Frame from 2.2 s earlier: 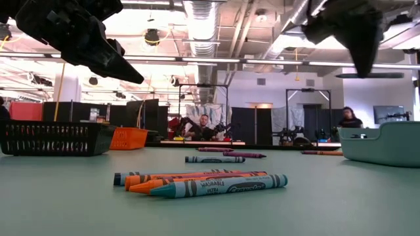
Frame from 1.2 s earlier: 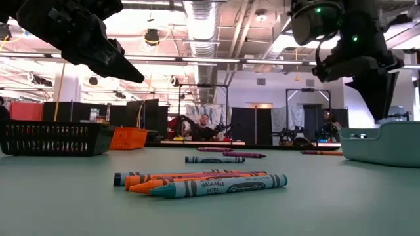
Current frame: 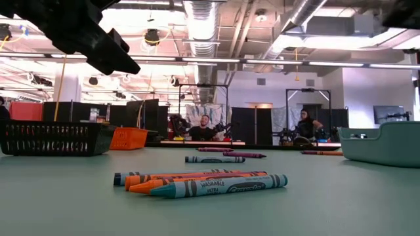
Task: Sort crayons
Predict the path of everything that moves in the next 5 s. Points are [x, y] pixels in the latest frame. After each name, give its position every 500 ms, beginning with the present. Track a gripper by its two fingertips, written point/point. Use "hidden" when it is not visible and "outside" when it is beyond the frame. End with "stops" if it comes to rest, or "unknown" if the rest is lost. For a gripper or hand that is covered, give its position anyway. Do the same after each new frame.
orange crayon: [184, 180] [184, 180] [184, 180] [184, 180] [184, 180] [184, 180] [184, 180] [184, 180] [184, 180] [180, 180] [173, 179]
teal crayon: [219, 186] [219, 186] [219, 186] [219, 186] [219, 186] [219, 186] [219, 186] [219, 186] [219, 186] [215, 186] [208, 186]
orange crayon: [199, 183] [199, 183] [199, 183] [199, 183] [199, 183] [199, 183] [199, 183] [199, 183] [199, 183] [195, 183] [188, 182]
purple crayon: [205, 179] [205, 179] [205, 179] [205, 179] [205, 179] [205, 179] [205, 179] [205, 179] [205, 179] [202, 179] [196, 178]
blue crayon: [173, 177] [173, 177] [173, 177] [173, 177] [173, 177] [173, 177] [173, 177] [173, 177] [173, 177] [170, 177] [163, 176]
robot's right gripper: outside outside outside outside outside outside outside outside outside outside [329, 127]/[328, 127]

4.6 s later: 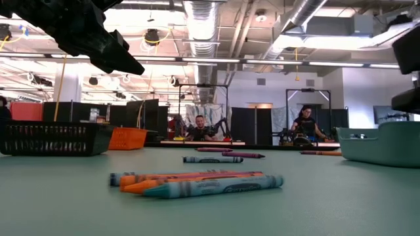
orange crayon: hidden hidden hidden [192, 14] [189, 15] [188, 23] [174, 53] [125, 89] [116, 114] [113, 126] hidden
orange crayon: [178, 180] [172, 178] [165, 177] [161, 176] stops
teal crayon: [214, 186] [207, 185] [199, 185] [195, 184] stops
orange crayon: [194, 183] [186, 182] [179, 182] [175, 182] stops
purple crayon: [201, 179] [194, 178] [188, 177] [184, 176] stops
blue crayon: [169, 177] [162, 176] [155, 175] [151, 175] stops
robot's left gripper: [143, 69]/[136, 63] [143, 69]/[136, 63] [165, 56]/[159, 51] [187, 21]/[185, 13] [197, 24]/[197, 15] [196, 28]/[196, 27] [181, 78]/[181, 78] [123, 96]/[123, 96] [115, 117]/[116, 117] [113, 123]/[115, 123] [114, 123]/[117, 123]
robot's right gripper: outside [286, 100]/[286, 100] [188, 4]/[188, 5] outside outside outside/[184, 1] [213, 73]/[211, 77] [227, 95]/[225, 97] [223, 90]/[222, 93] stops

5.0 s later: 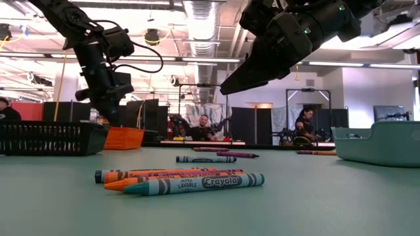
robot's left gripper: [114, 123]/[117, 123] [124, 106]/[126, 106] [139, 94]/[139, 92] [131, 103]/[131, 101] [129, 102]/[129, 99] [131, 94]/[130, 91] [146, 72]/[143, 68] outside outside outside outside
robot's right gripper: [223, 90]/[222, 93] [226, 103]/[229, 105] [232, 139]/[236, 138] [230, 150]/[235, 148] [243, 161]/[246, 159] [242, 145]/[242, 145] [198, 42]/[198, 42] outside outside outside outside

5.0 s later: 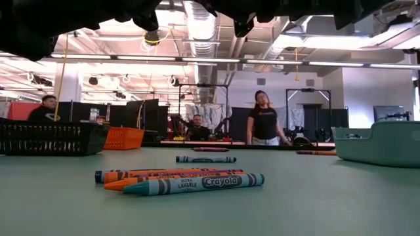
purple crayon: hidden [138, 47] [82, 95] hidden hidden hidden hidden hidden hidden hidden hidden
blue crayon: [206, 159] [206, 159] [206, 159] [206, 159] [206, 159] [206, 159] [206, 159] [206, 159] [219, 140] [234, 116] [304, 112]
robot's left gripper: outside [160, 13]/[159, 13] [84, 98]/[84, 98] [54, 119]/[53, 119] [55, 123]/[52, 124] [118, 85]/[116, 85] [154, 56]/[149, 53] [154, 64]/[148, 62] [153, 66]/[148, 63] [151, 70]/[146, 67] [150, 73]/[144, 71]
robot's right gripper: outside [207, 26]/[204, 34] [204, 36]/[202, 44] [204, 37]/[203, 46] [204, 37]/[203, 45] [216, 68]/[214, 75] [214, 140]/[212, 138] [213, 164]/[212, 162] [219, 171]/[219, 171] [231, 125]/[231, 125] [332, 107]/[332, 107]

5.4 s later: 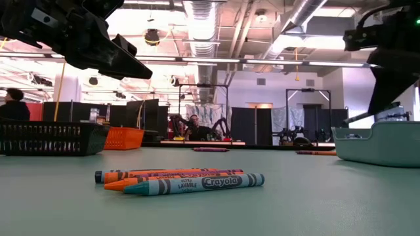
orange crayon: [161, 176] [161, 176] [161, 176] [161, 176] [161, 176] [161, 176] [161, 176] [159, 176] [158, 176] [173, 164] [198, 145]
teal crayon: [195, 184] [195, 184] [195, 184] [195, 184] [195, 184] [195, 184] [195, 184] [200, 187] [217, 204] [236, 213] [253, 212]
orange crayon: [175, 182] [175, 182] [175, 182] [175, 182] [175, 182] [175, 182] [175, 182] [177, 182] [181, 184] [189, 185] [199, 185]
purple crayon: [184, 176] [184, 176] [184, 176] [184, 176] [184, 176] [184, 176] [184, 176] [185, 177] [186, 178] [191, 178] [200, 178]
blue crayon: [151, 175] [151, 175] [151, 175] [151, 175] [151, 175] [151, 175] [151, 175] [141, 173] [125, 168] [121, 166] [123, 164]
robot's left gripper: [151, 73]/[145, 71] [150, 74]/[145, 71] [147, 72]/[141, 68] [145, 71]/[138, 67] [139, 83]/[132, 79] stops
robot's right gripper: [374, 110]/[374, 110] [376, 113]/[377, 112] [371, 113]/[372, 112] [244, 37]/[241, 40] [184, 99]/[178, 104] [232, 153]/[222, 156] [214, 160]/[206, 161] [215, 175]/[207, 174] [221, 200]/[215, 197] [225, 195]/[224, 195] [238, 150]/[238, 150]

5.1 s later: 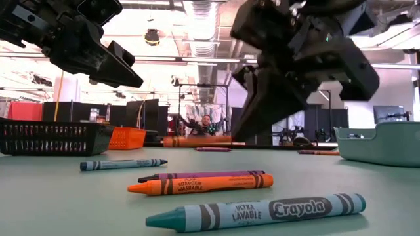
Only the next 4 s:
orange crayon: [203, 141] hidden hidden hidden hidden hidden hidden hidden [198, 157]
robot's left gripper: [140, 82]/[133, 79] [142, 81]/[136, 77] outside outside outside outside outside outside outside
robot's right gripper: [237, 140]/[237, 140] [229, 34]/[229, 34] [205, 4]/[205, 4] outside outside outside outside [192, 10]/[192, 13] [192, 19]/[192, 23]

